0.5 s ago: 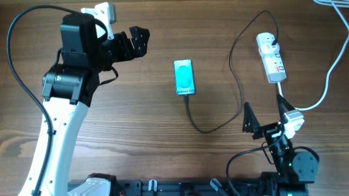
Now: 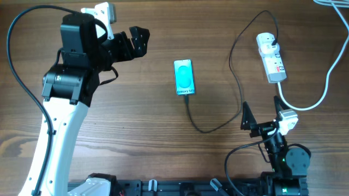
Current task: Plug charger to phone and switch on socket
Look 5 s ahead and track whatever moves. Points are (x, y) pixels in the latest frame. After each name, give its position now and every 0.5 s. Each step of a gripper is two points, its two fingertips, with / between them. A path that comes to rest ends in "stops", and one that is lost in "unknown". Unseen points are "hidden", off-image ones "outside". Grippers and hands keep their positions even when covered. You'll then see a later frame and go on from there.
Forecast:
robot's left gripper: (121, 38)/(148, 33) (121, 38)/(148, 33) (121, 38)/(148, 33) (121, 38)/(148, 33) (121, 38)/(148, 33) (121, 38)/(148, 33) (87, 36)/(119, 28) (85, 82)/(116, 75) (89, 113)/(118, 110) (95, 104)/(126, 108) (96, 96)/(127, 103)

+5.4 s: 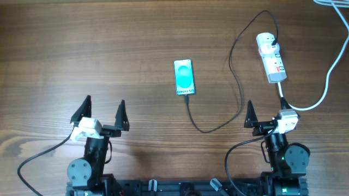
robot's left gripper: (90, 96)/(121, 100) (83, 107)/(111, 102) stops

